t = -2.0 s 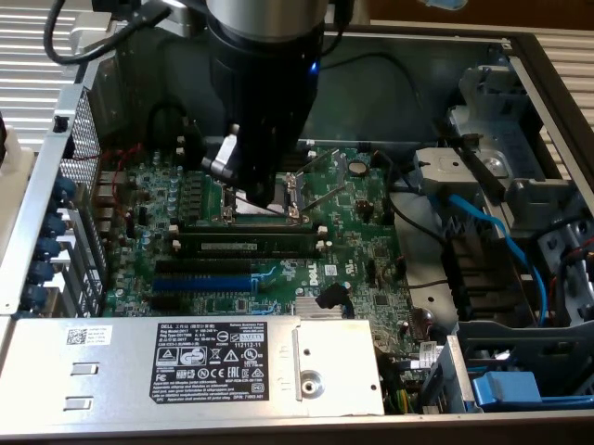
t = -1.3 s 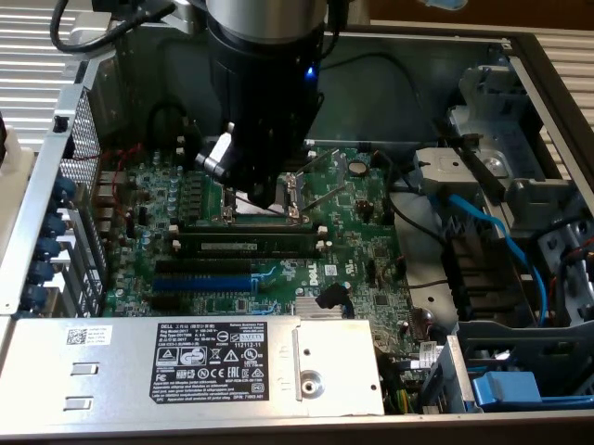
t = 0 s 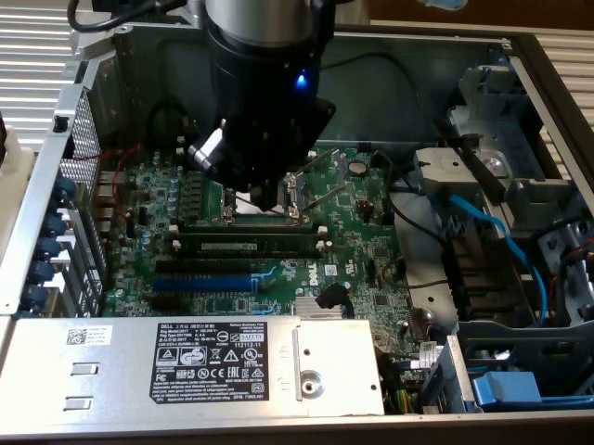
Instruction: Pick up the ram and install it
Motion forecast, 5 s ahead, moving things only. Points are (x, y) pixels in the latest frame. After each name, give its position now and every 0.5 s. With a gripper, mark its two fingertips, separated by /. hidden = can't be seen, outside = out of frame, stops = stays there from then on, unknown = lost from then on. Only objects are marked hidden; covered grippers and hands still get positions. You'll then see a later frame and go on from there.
gripper: (265, 203)/(265, 204) (266, 204)/(266, 205) (267, 205)/(266, 205) (268, 206)/(267, 207) (268, 208)/(268, 208) (269, 209)/(268, 209) (270, 210)/(269, 210) (270, 212)/(269, 212) stops

